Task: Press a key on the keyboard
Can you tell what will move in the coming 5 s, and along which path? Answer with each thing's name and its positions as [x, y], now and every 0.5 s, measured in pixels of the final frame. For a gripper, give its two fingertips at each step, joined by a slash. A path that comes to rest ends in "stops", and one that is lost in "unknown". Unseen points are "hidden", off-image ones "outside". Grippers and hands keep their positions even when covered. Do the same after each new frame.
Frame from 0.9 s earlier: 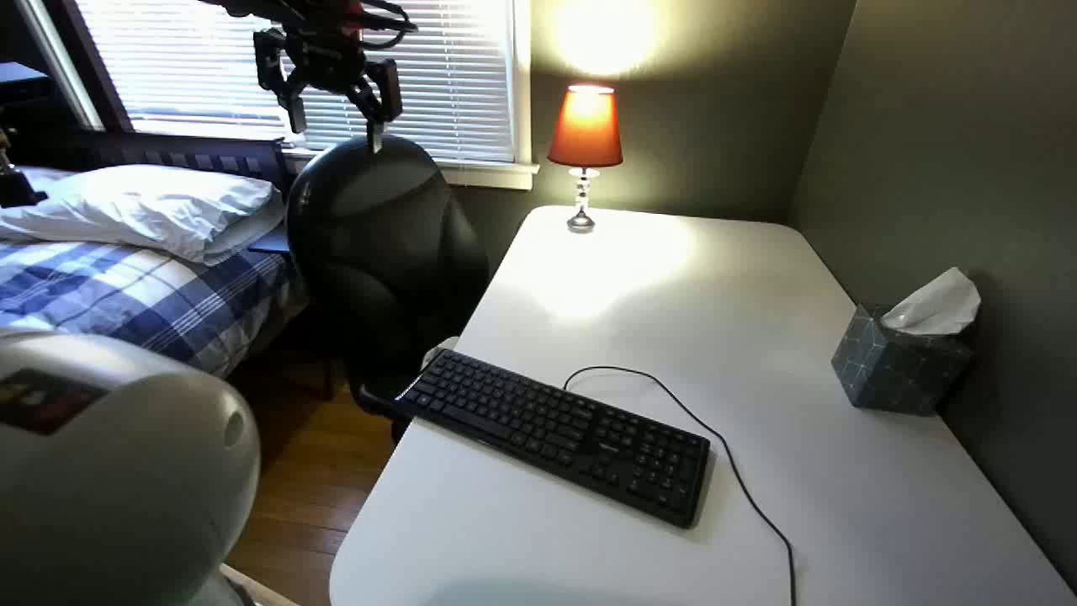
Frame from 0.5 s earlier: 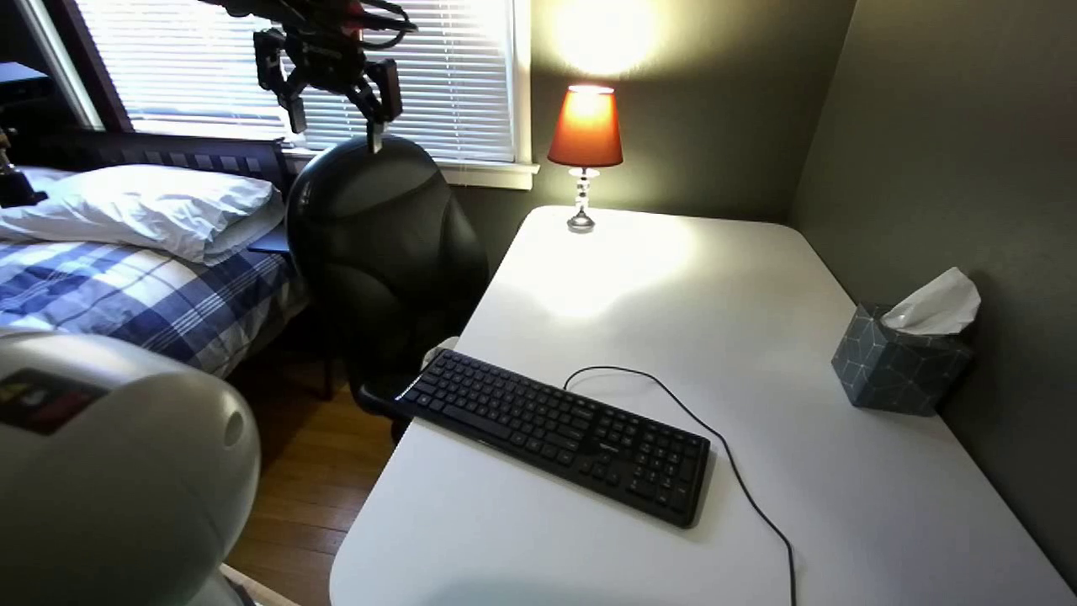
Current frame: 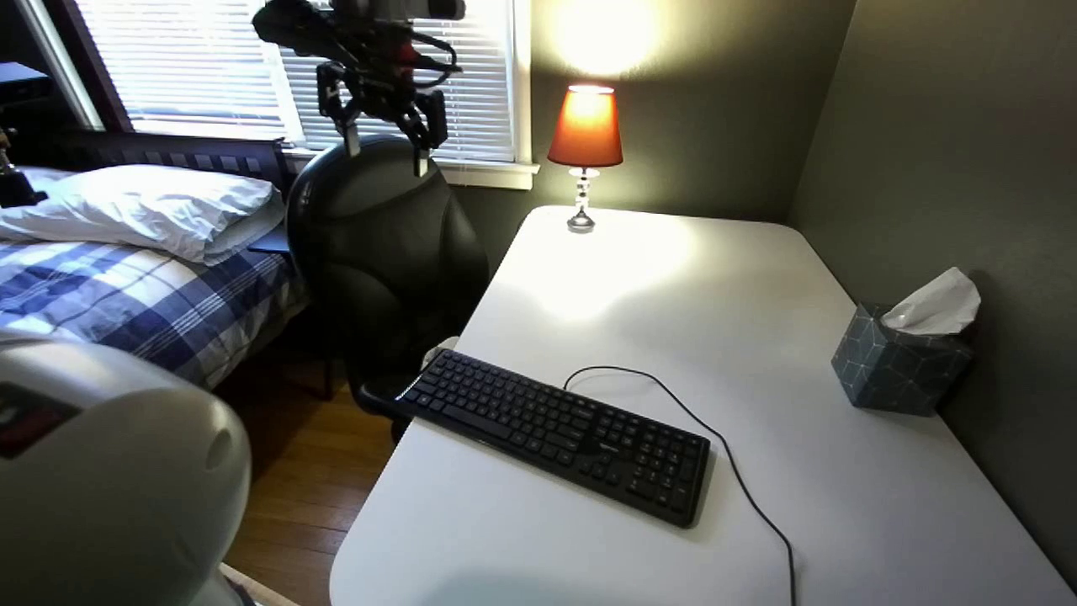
gripper: [421, 174]/[359, 157] [472, 202]/[415, 191] [504, 251]/[449, 239] [517, 272]/[462, 259] [518, 289]/[467, 272] [521, 305]/[473, 286] [509, 326]/[480, 313] [499, 337]/[497, 336] [509, 354]/[509, 354] [512, 364]/[511, 363] [511, 368]/[510, 367]

